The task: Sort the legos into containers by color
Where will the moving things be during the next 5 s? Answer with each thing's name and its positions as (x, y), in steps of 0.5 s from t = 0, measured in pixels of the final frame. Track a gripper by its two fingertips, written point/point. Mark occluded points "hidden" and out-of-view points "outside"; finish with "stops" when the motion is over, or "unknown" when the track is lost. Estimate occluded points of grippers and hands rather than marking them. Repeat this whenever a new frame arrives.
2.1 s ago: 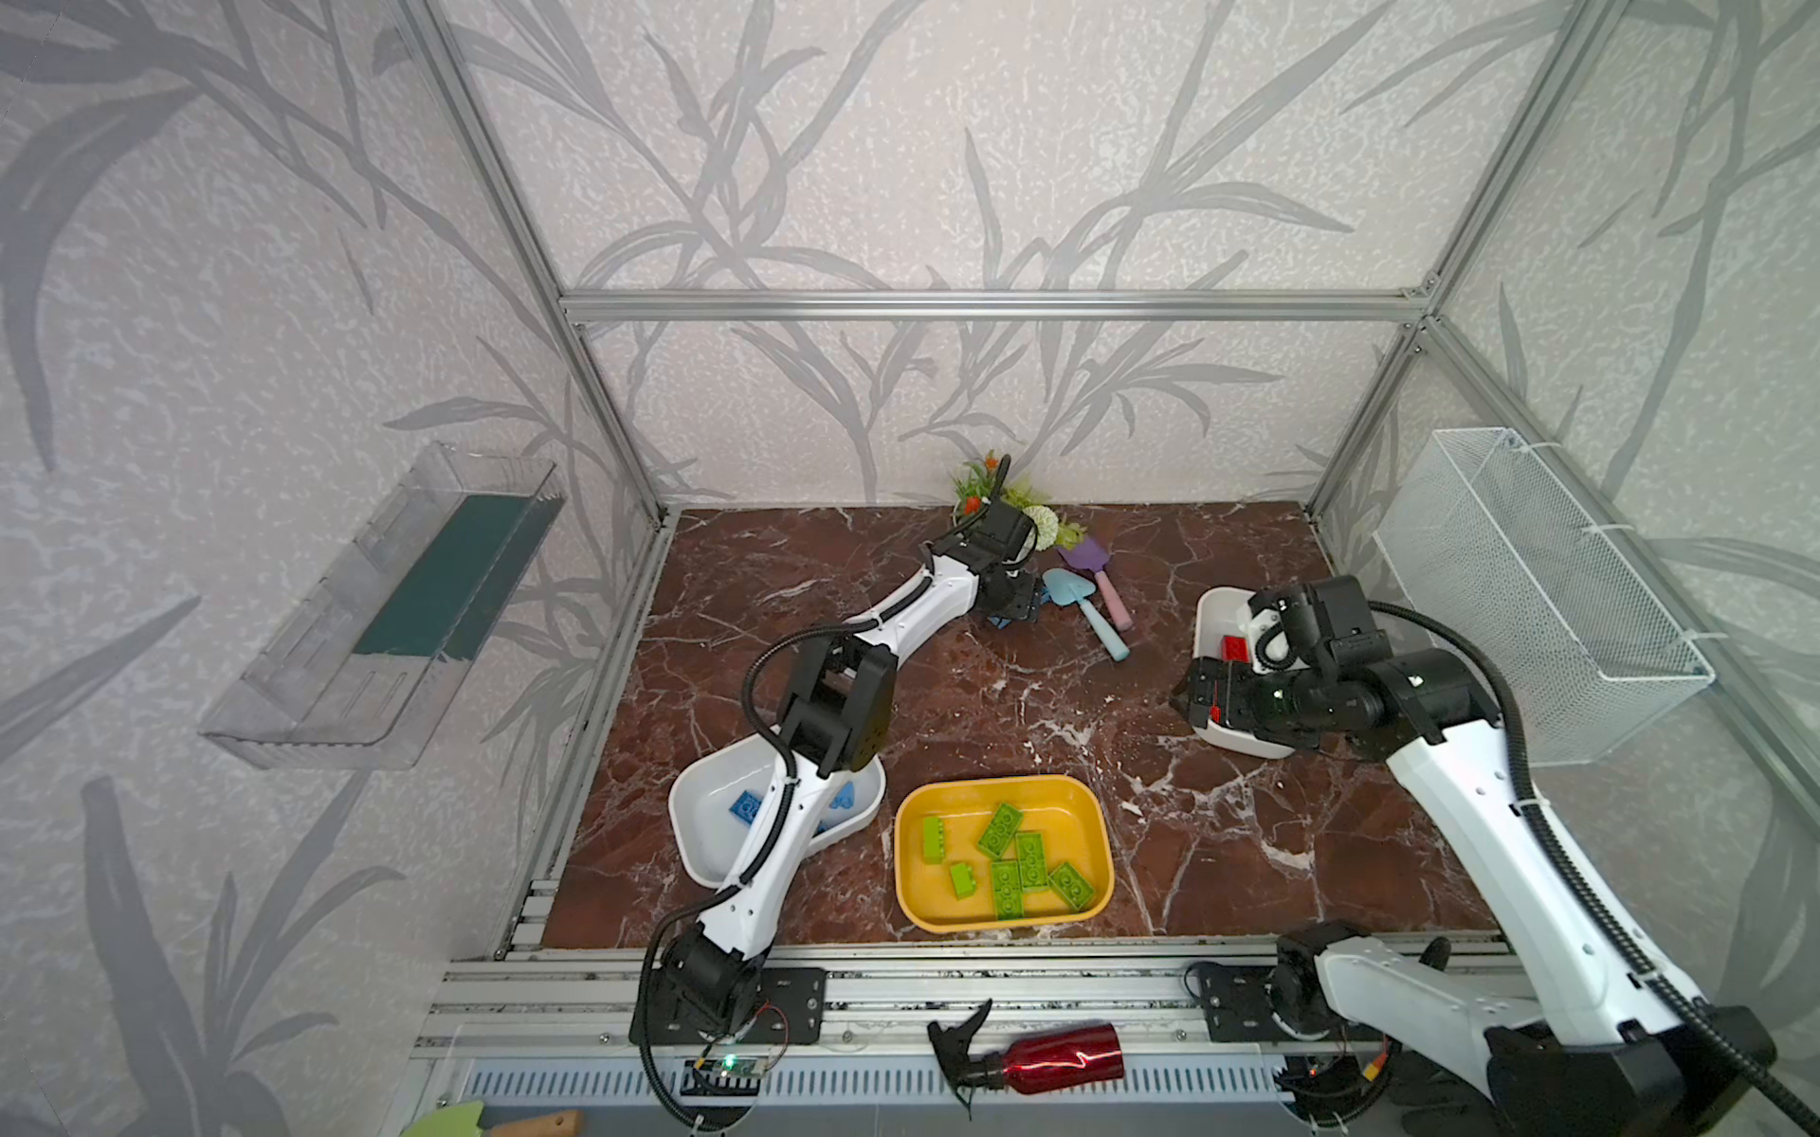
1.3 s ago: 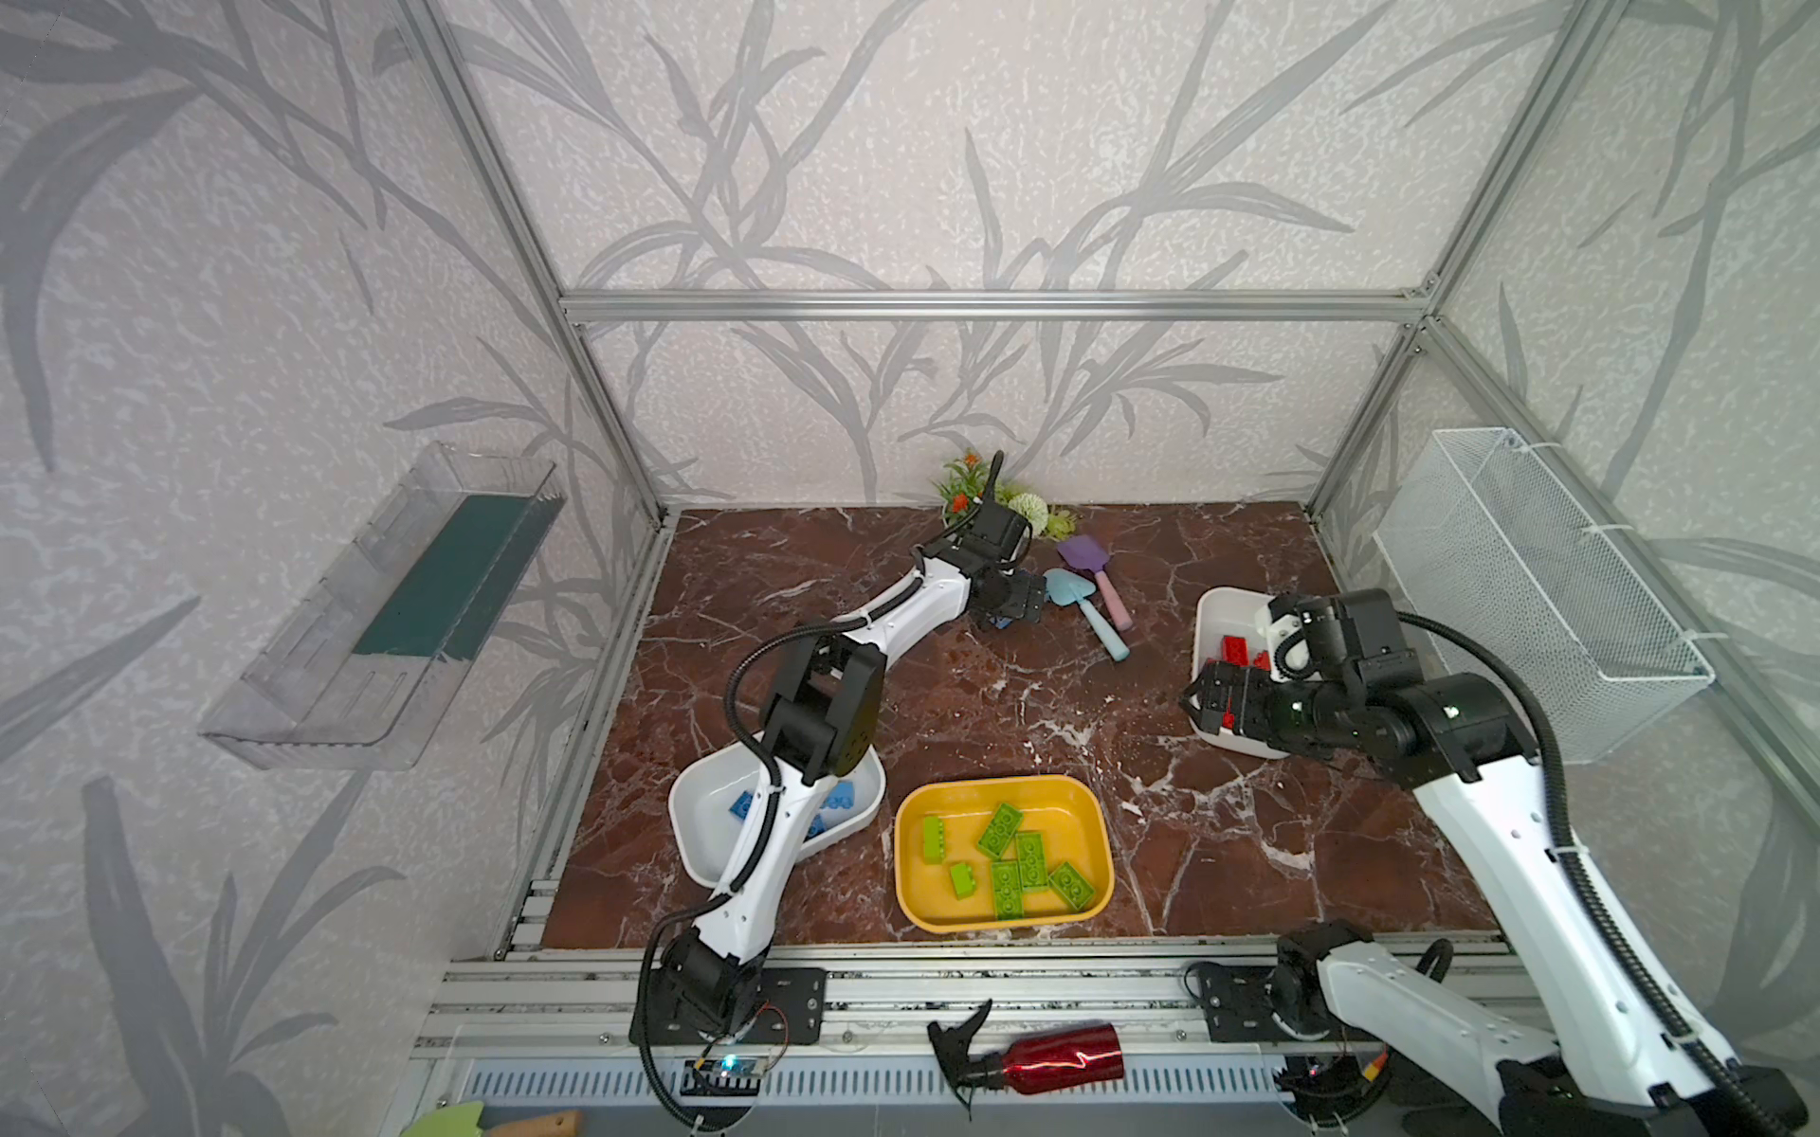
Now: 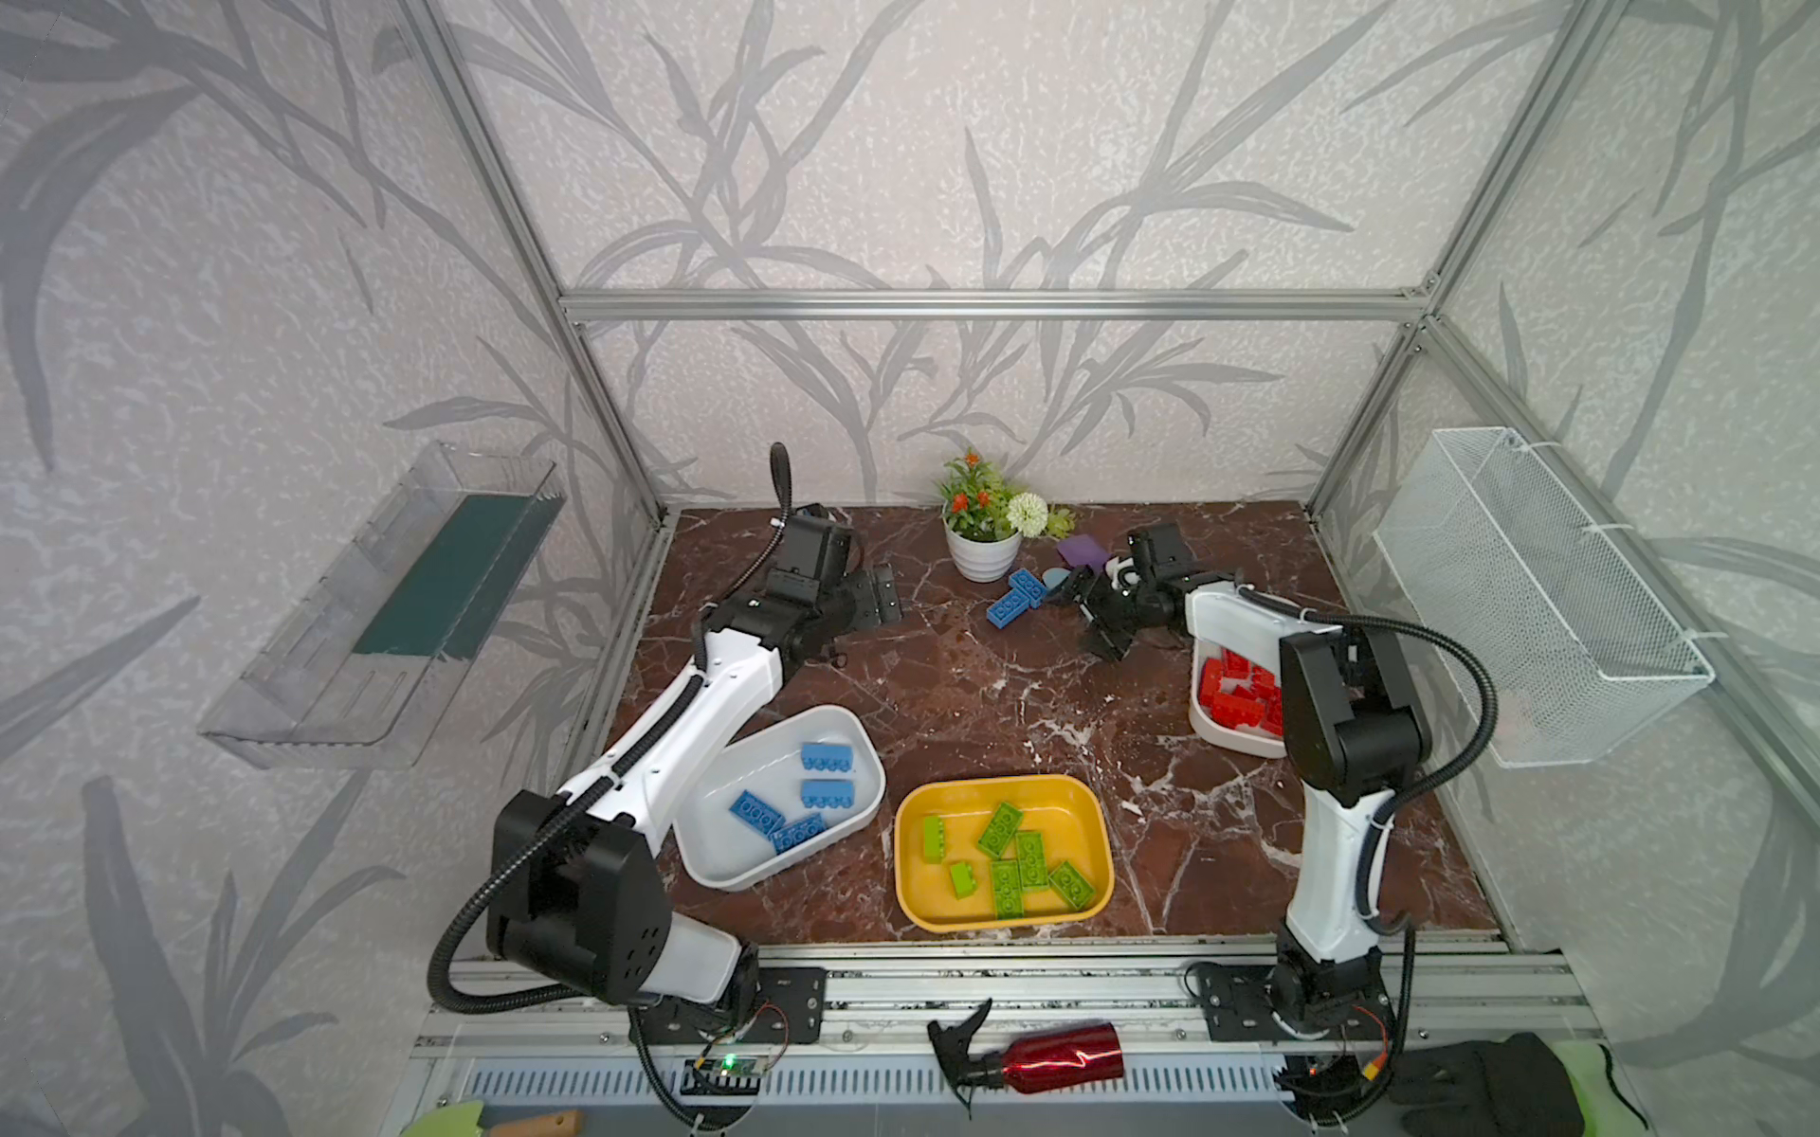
blue lego brick: (1027, 588) (1025, 587) (1021, 583) (1024, 586) (1023, 585) (1022, 583) (1028, 586) (1032, 601) (1019, 663) (1028, 672) (1035, 676)
blue lego brick: (1007, 608) (1007, 608) (1007, 608) (1004, 608) (1005, 608) (1007, 608) (1008, 609) (1013, 624) (1001, 686) stops
robot's left gripper: (824, 605)/(889, 590) (797, 599)/(863, 580) (785, 580)/(852, 563) (771, 582)/(837, 564) (767, 582)/(834, 563) (765, 579)/(832, 560) (758, 587)/(826, 567) (750, 603)/(818, 581) (744, 626)/(811, 601) stops
robot's right gripper: (1044, 599)/(1074, 638) (1016, 576)/(1051, 581) (1019, 589)/(1053, 582) (1011, 581)/(1036, 573) (1015, 591)/(1040, 585) (1020, 593)/(1040, 589) (1025, 601)/(1042, 598) (1034, 603)/(1051, 601) (1024, 676)/(1041, 672) (1023, 675)/(1062, 667) (1020, 661)/(1055, 654)

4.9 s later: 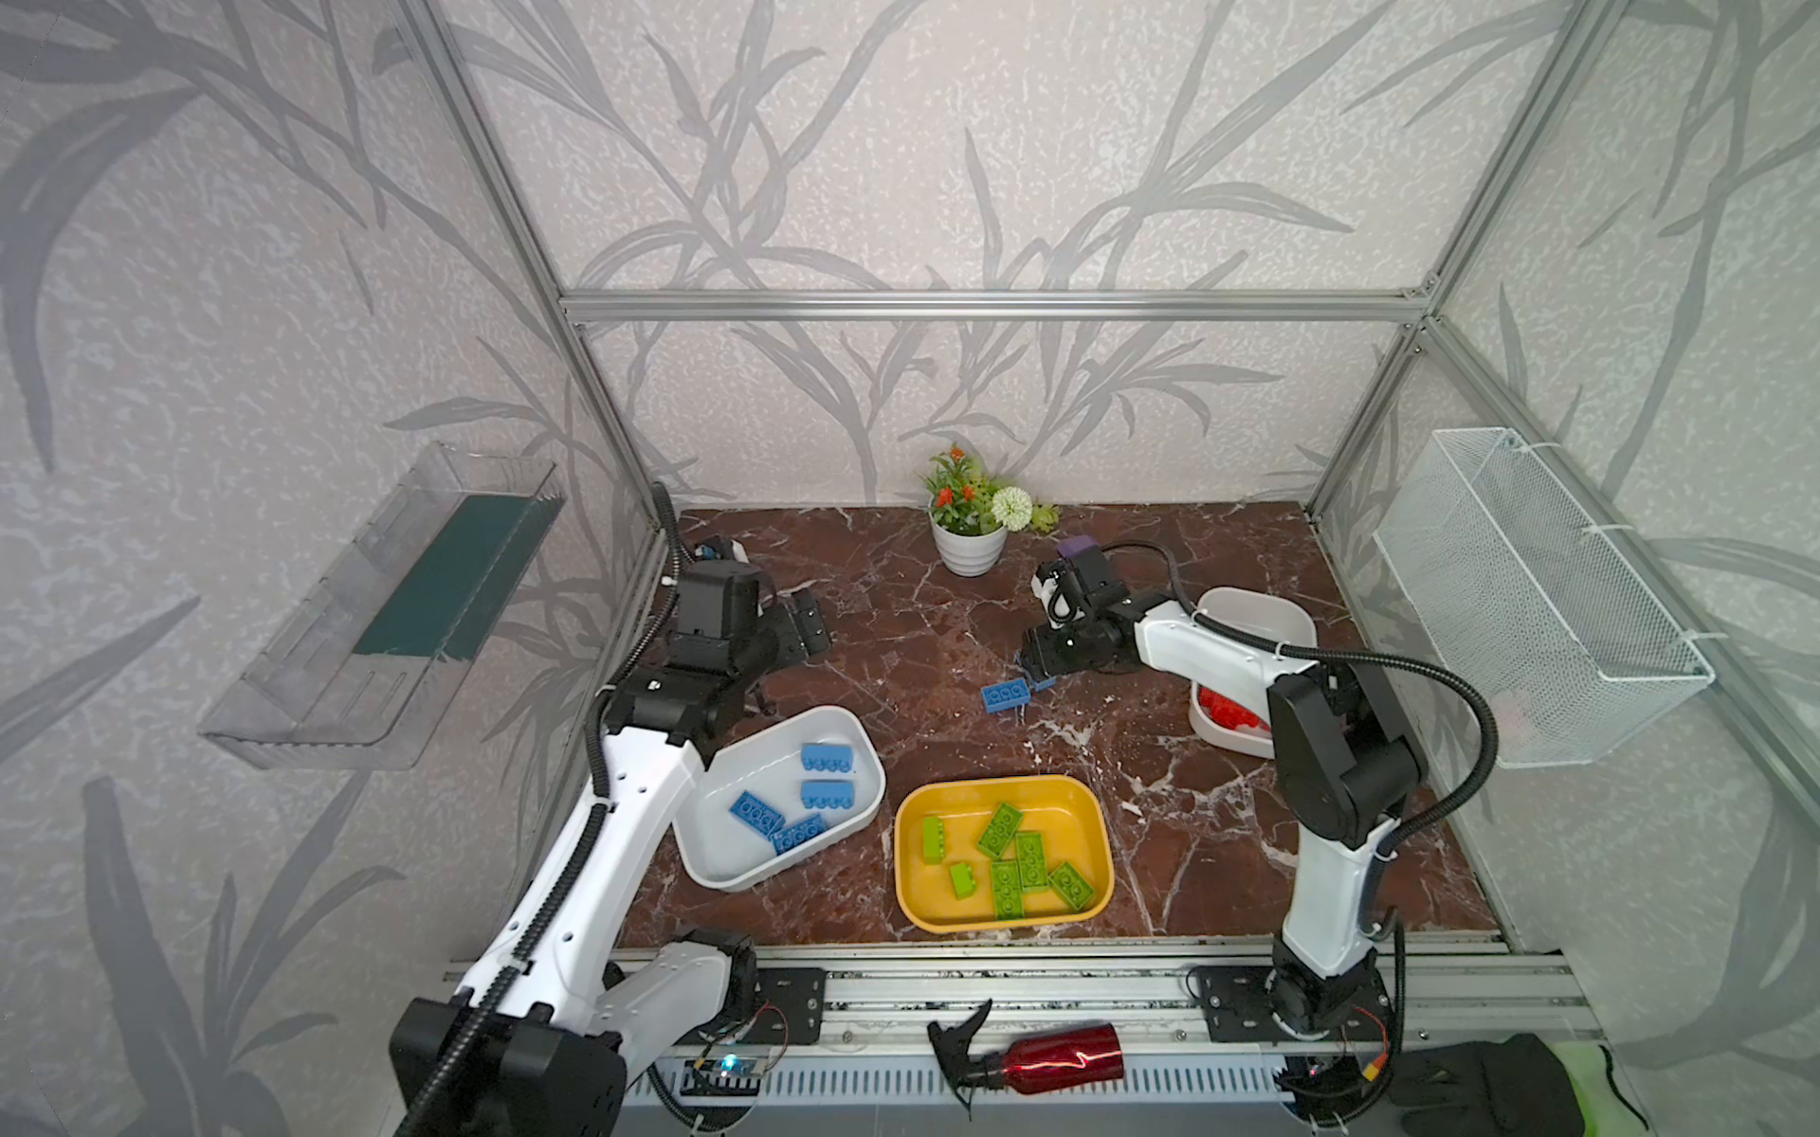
blue lego brick: (1035, 677) (1036, 672) (1038, 662) (934, 676) (854, 764) (828, 787) stops
blue lego brick: (1004, 694) (1004, 694) (1004, 694) hidden hidden hidden (1004, 694) (1004, 694) (1004, 694) (962, 708) (892, 731)
robot's left gripper: (741, 635)/(809, 610) (738, 633)/(808, 609) (721, 651)/(790, 622) (681, 770)/(740, 726) (683, 791)/(740, 744) (681, 798)/(739, 748) (746, 725)/(802, 680) (801, 695)/(863, 664) (785, 703)/(848, 672) (765, 724)/(828, 690) (727, 773)/(786, 731)
robot's right gripper: (1022, 661)/(1058, 654) (1020, 667)/(1046, 662) (1022, 648)/(1039, 644) (896, 704)/(912, 694) (836, 774)/(852, 764) (834, 735)/(873, 713) (993, 646)/(1046, 638) (999, 688)/(1051, 680) (978, 700)/(1022, 691) (981, 699)/(1018, 691) (867, 706)/(900, 693)

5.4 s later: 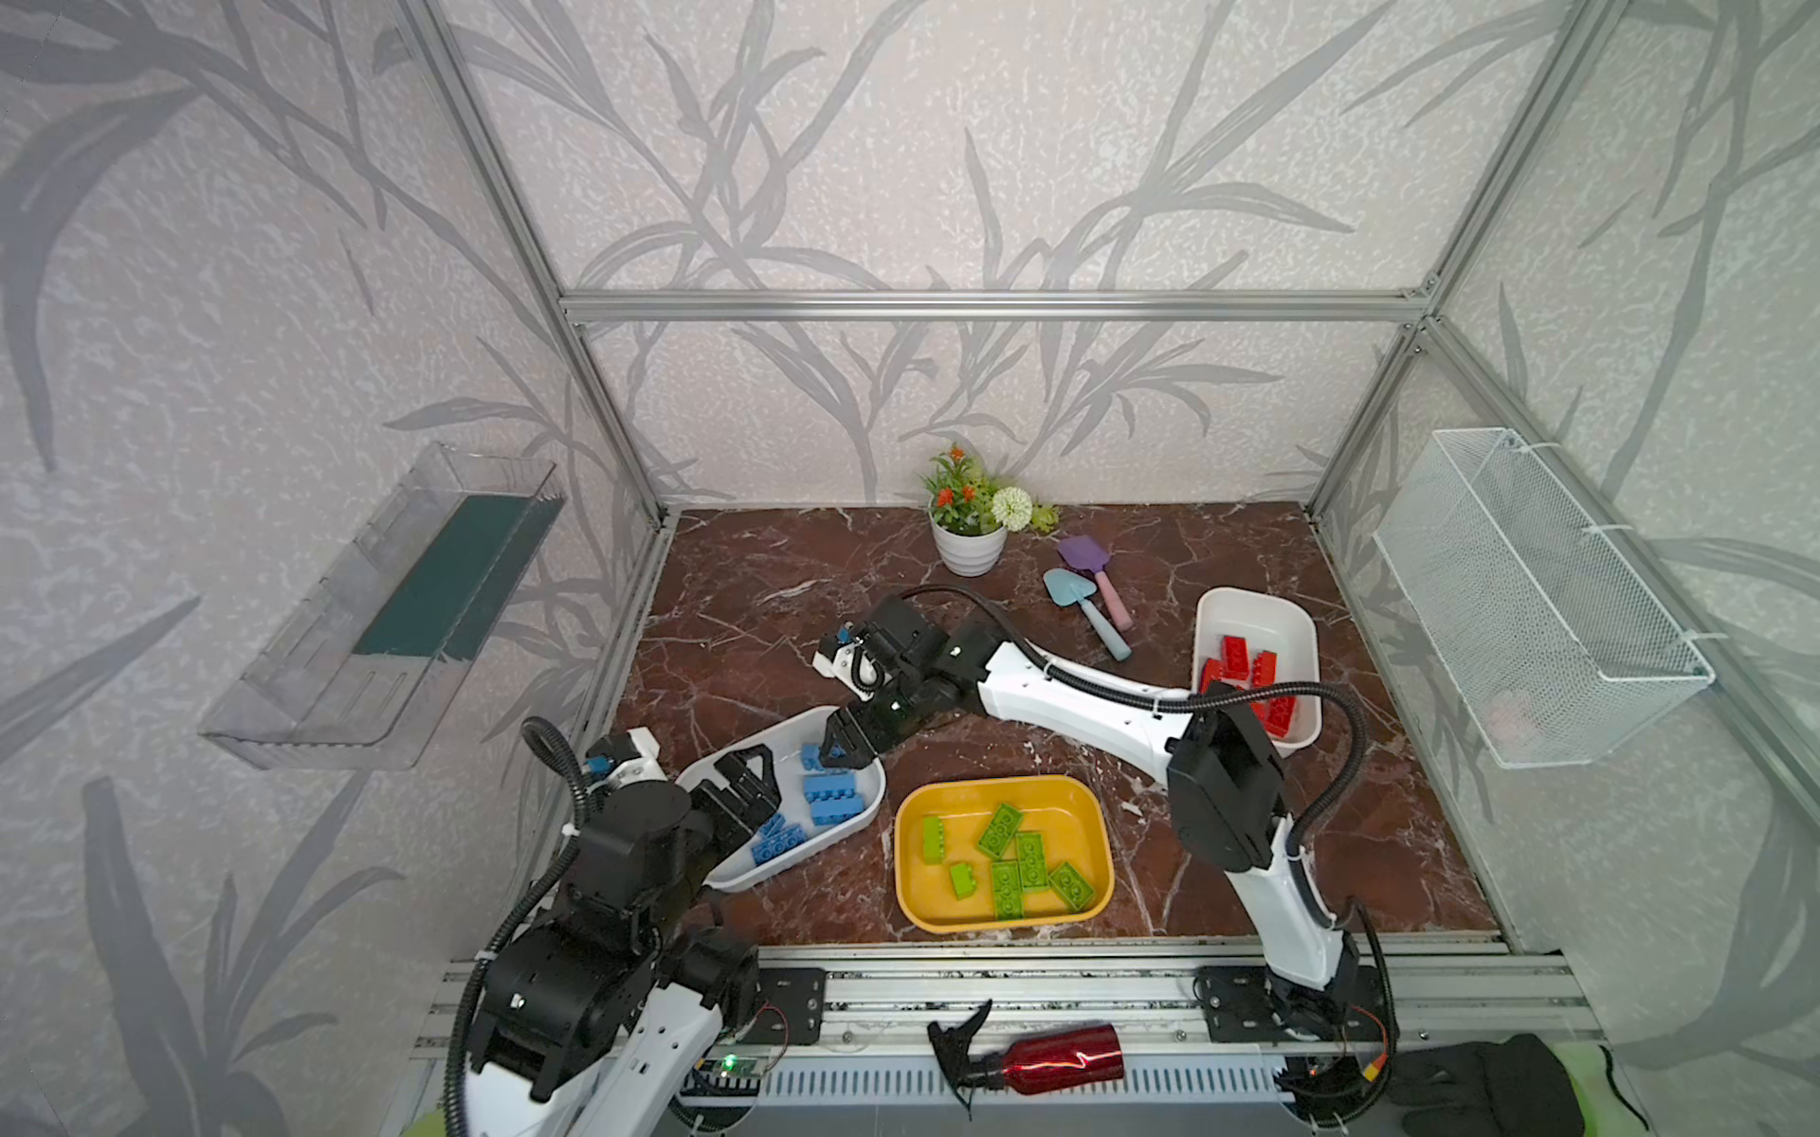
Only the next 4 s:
robot's left gripper: (705, 803)/(760, 757) (685, 826)/(741, 776) (683, 771)/(754, 728) (685, 705)/(763, 679) (670, 697)/(743, 670) (704, 680)/(771, 664) (720, 668)/(785, 656) stops
robot's right gripper: (826, 759)/(857, 740) (798, 763)/(841, 732) (903, 722)/(952, 693) (1119, 705)/(1184, 690) (1195, 695)/(1270, 686) (1196, 676)/(1266, 671) (1170, 662)/(1235, 655) stops

